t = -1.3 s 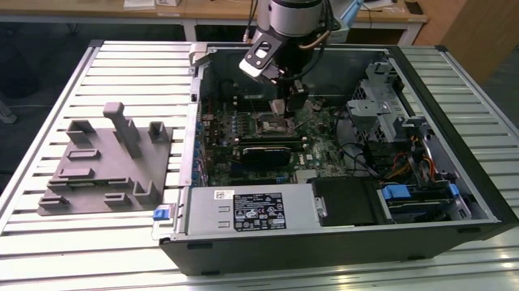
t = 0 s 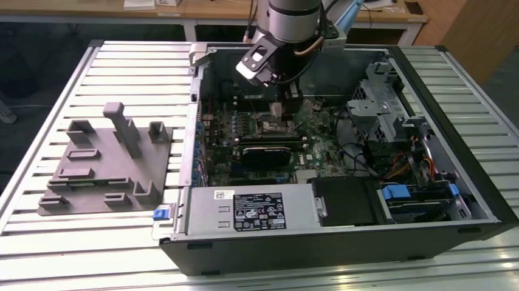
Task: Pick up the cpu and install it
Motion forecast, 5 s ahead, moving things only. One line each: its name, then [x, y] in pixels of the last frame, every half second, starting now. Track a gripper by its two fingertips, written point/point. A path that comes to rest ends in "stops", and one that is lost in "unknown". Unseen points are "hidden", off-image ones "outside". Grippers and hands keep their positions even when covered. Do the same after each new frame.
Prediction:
square silver CPU: [278, 109] [278, 111] [278, 113] [278, 114] [277, 116] [277, 117] [276, 119] [276, 120] [274, 120] stops
gripper: [287, 124]/[283, 109] [286, 125]/[282, 111] [285, 127]/[282, 113] [285, 129]/[282, 114] [285, 130]/[282, 115] [285, 132]/[281, 117] [284, 134]/[281, 119] [283, 133]/[280, 119] [282, 133]/[279, 119] stops

